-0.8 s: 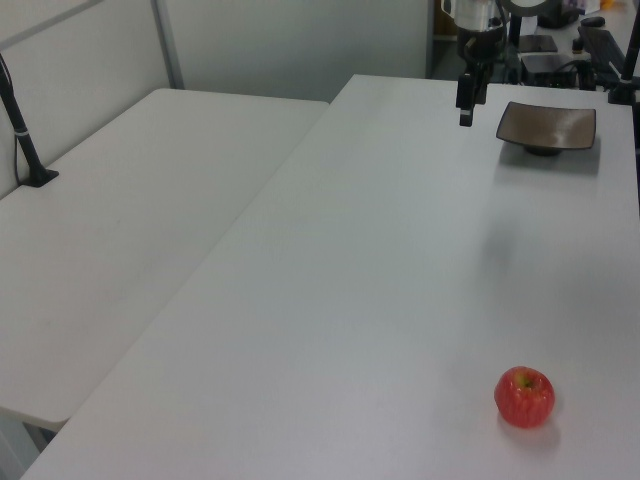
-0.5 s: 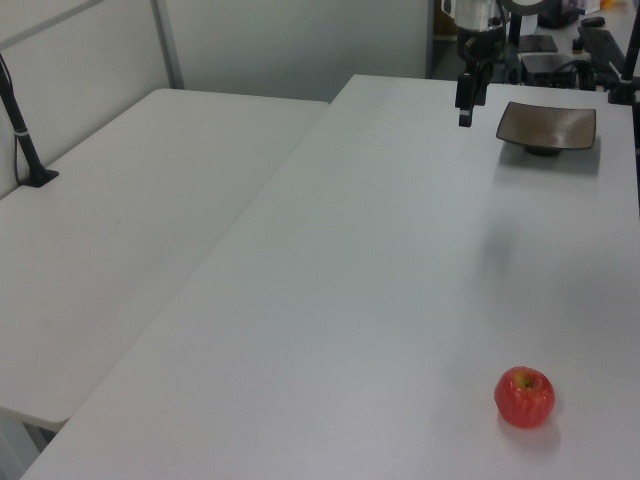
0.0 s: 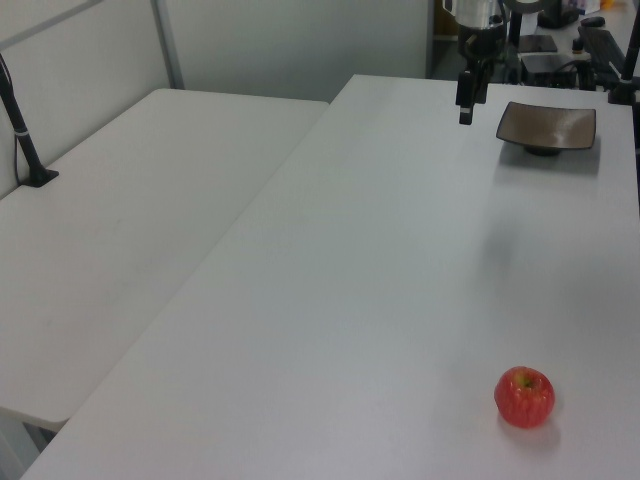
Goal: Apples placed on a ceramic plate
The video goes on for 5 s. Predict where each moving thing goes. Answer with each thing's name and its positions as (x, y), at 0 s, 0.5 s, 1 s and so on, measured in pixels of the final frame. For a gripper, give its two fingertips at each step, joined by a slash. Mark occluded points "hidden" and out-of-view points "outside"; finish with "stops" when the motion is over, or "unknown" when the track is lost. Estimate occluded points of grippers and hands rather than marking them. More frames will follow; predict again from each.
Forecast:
red apple: (524, 397) (524, 397) (524, 397) (524, 397) (524, 397) (524, 397) (524, 397) (524, 395) (522, 394) (480, 332) (458, 247)
gripper: (480, 104)/(466, 124) (478, 105)/(465, 125) (471, 139)/(462, 162) (480, 203)/(484, 234) (501, 250)/(517, 287) (524, 312)/(553, 354) (522, 357)/(554, 400) (523, 370)/(547, 402) (524, 372)/(544, 401) (488, 317)/(501, 343) (455, 230)/(457, 252)

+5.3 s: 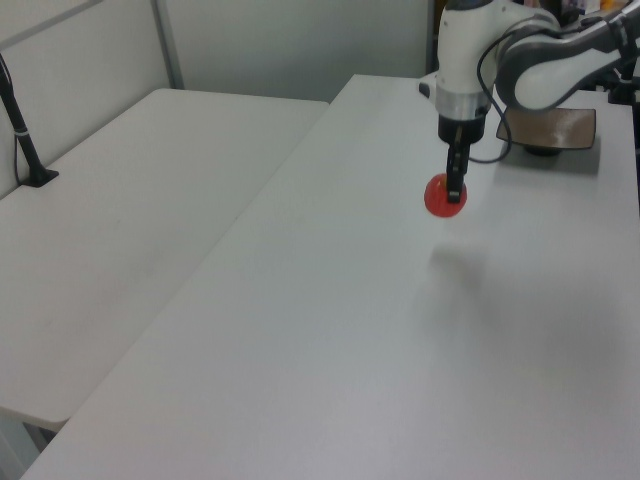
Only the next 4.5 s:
red apple: (445, 195) (468, 133) (510, 105) (539, 112) (549, 127) stops
gripper: (457, 186)/(454, 206) (483, 122)/(477, 138) (525, 93)/(518, 107) (554, 100)/(548, 114) (562, 114)/(555, 128) (562, 108)/(552, 129) (534, 88)/(523, 108) (512, 69)/(501, 85) (490, 83)/(475, 98) (474, 110)/(459, 127)

